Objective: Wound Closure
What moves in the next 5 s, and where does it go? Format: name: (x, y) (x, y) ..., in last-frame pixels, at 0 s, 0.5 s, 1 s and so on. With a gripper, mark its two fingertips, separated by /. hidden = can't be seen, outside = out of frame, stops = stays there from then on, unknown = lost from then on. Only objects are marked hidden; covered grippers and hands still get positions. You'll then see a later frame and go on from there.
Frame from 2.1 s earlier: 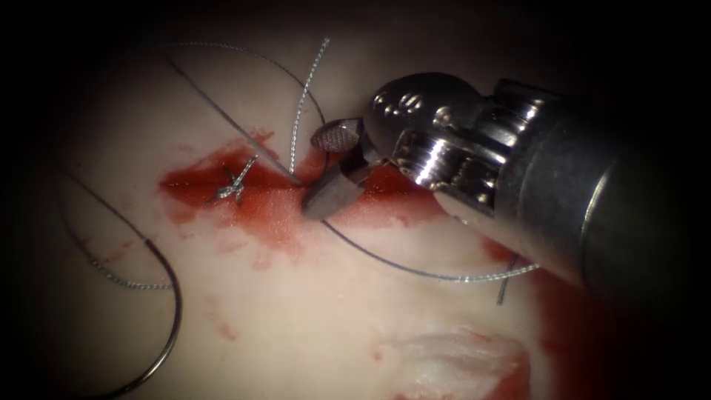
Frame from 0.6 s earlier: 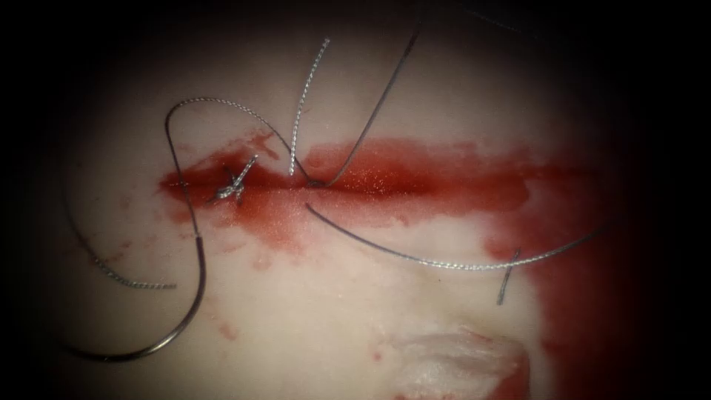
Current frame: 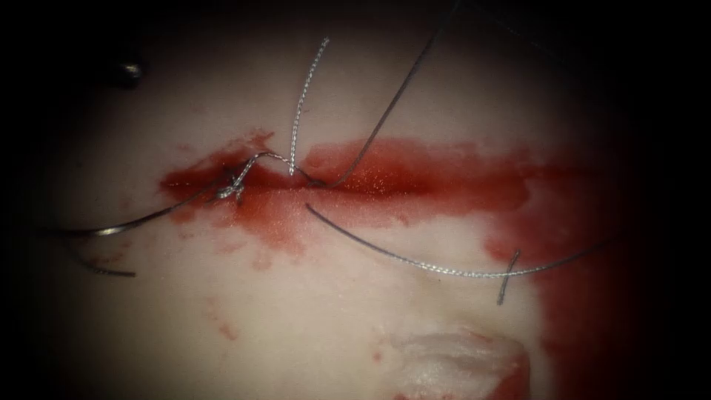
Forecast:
curved suture needle: (111, 228) (167, 71) (150, 86) (159, 88) (233, 85) (278, 89) (281, 92) (289, 102) (303, 125) (317, 148) (302, 170)
long braided suture thread: (355, 178) (360, 174) (364, 174) (367, 174) (376, 178) (379, 180) (375, 180) (372, 184) (363, 190) (355, 196) (349, 208)
short thread offcut: (84, 253) (104, 198) (107, 203) stops
left gripper: (138, 69)/(138, 77) outside outside outside outside outside (167, 57)/(165, 102) (322, 69)/(322, 257) (339, 106)/(338, 225) (356, 143)/(355, 193) (362, 125)/(360, 134)

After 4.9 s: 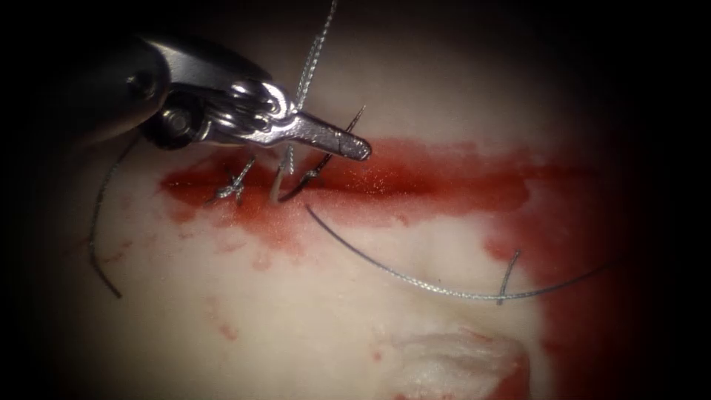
curved suture needle: (311, 169) (264, 172) (220, 169) (169, 236) (139, 276) hidden hidden (122, 390) (125, 390) (129, 390) (132, 390)
long braided suture thread: (347, 200) (361, 239) (361, 236) (365, 226) (368, 220) stops
left gripper: (368, 147)/(367, 154) (337, 37)/(336, 50) (280, 22)/(280, 37) (231, 47)/(229, 62) (201, 62)/(199, 77) outside outside (56, 233)/(56, 240) (58, 234)/(58, 240) (62, 234)/(62, 241) (64, 235)/(64, 241)
right gripper: outside outside outside outside outside outside outside (334, 81)/(337, 72) (319, 90)/(322, 83) (293, 105)/(297, 100) outside

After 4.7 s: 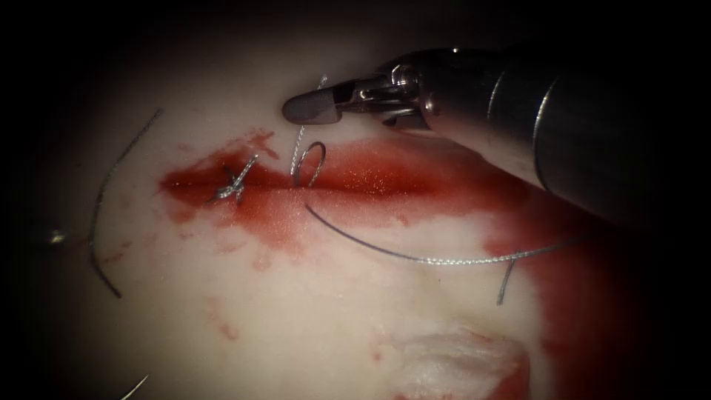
curved suture needle: (131, 390) (132, 390) (133, 390) (147, 392) (157, 393) (161, 394) (167, 394) (174, 394) (185, 396) (197, 398) (201, 398)
long braided suture thread: (372, 220) (370, 220) (368, 220) (361, 220) (358, 221) (357, 223) (357, 225) (356, 227) (354, 231) stops
left gripper: (63, 234)/(63, 241) (64, 235)/(64, 242) (64, 235)/(64, 242) (76, 242)/(76, 249) (83, 247)/(83, 254) (86, 249)/(86, 255) (89, 250)/(89, 257) (93, 252)/(93, 258) (88, 276)/(86, 282) outside (254, 252)/(258, 259)
right gripper: (283, 111)/(287, 107) outside outside outside (325, 223)/(361, 180) (349, 244)/(377, 207) (387, 277)/(404, 253) (426, 311)/(430, 298) (432, 318)/(433, 311) (401, 298)/(416, 262) (411, 174)/(422, 149)

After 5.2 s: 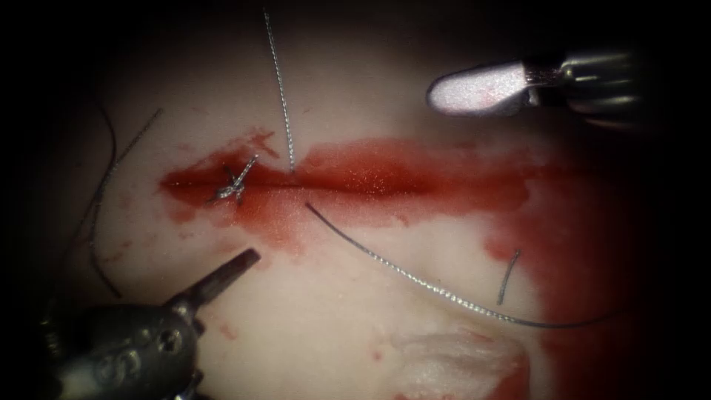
left gripper: (254, 252)/(258, 259) outside outside (639, 276)/(628, 322) (640, 281)/(628, 320) (633, 291)/(633, 311) (643, 294)/(637, 320) (652, 297)/(640, 328) (653, 298)/(642, 329) (642, 296)/(642, 317) (644, 321)/(632, 344)
right gripper: (428, 99)/(431, 94) (447, 79)/(450, 76) (456, 67)/(459, 64) (448, 69)/(450, 64) (544, 18)/(547, 14) (567, 21)/(569, 18) stops

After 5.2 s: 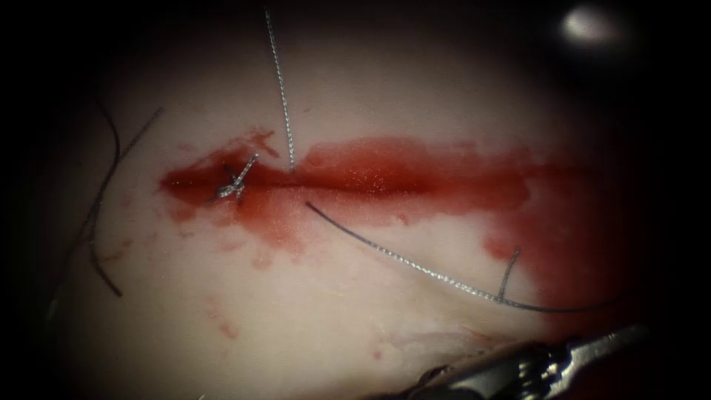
long braided suture thread: (358, 231) (358, 231) (358, 233) (358, 235) (358, 234) (358, 233) (359, 231) (361, 229) (299, 202) (206, 196) (212, 172)
left gripper: (645, 331)/(628, 356) (618, 270)/(628, 339) (589, 285)/(598, 332) (560, 301)/(568, 325) (557, 276)/(583, 344) (556, 251)/(593, 357) (531, 267)/(554, 333) (506, 283)/(515, 310) (283, 227)/(284, 237) (79, 206)/(81, 215) (189, 116)/(195, 126)
right gripper: (562, 23)/(564, 20) (598, 49)/(600, 44) (600, 52)/(603, 47) (603, 54)/(605, 50) (604, 57)/(607, 52) (603, 61)/(604, 54) (599, 66)/(598, 56) (596, 70)/(591, 57) (559, 120)/(546, 96) (453, 189)/(452, 159) (301, 199)/(303, 194)

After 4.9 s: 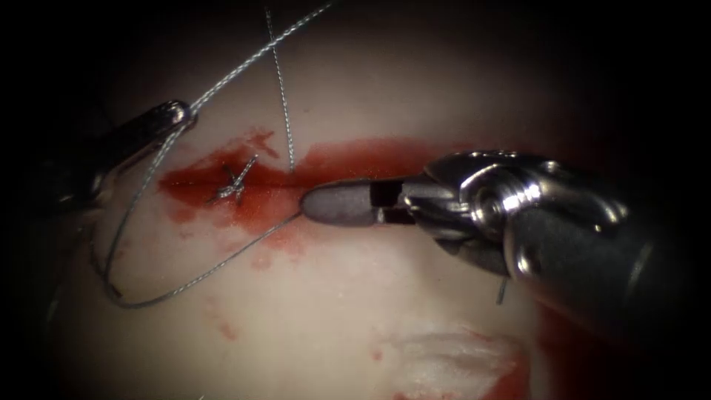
long braided suture thread: (206, 172) (238, 172) (230, 161) (221, 158) (220, 161) (220, 159) (222, 164) (222, 173) (222, 182) (220, 190) (216, 198)
left gripper: (183, 107)/(190, 117) (213, 156)/(215, 165) (172, 133)/(173, 142) (159, 124)/(160, 133) (176, 136)/(177, 144) (166, 132)/(167, 141) (179, 144)/(179, 153) (176, 141)/(181, 155) (173, 138)/(184, 156) (186, 143)/(194, 155) (225, 162)/(217, 150)
right gripper: (302, 206)/(304, 201) (294, 174)/(296, 164) (280, 180)/(294, 157) (281, 132)/(294, 128) (294, 41)/(292, 80) (297, 54)/(301, 97) (282, 64)/(288, 104) (282, 64)/(286, 92) (282, 63)/(284, 79) (272, 69)/(273, 78) (248, 86)/(249, 94)

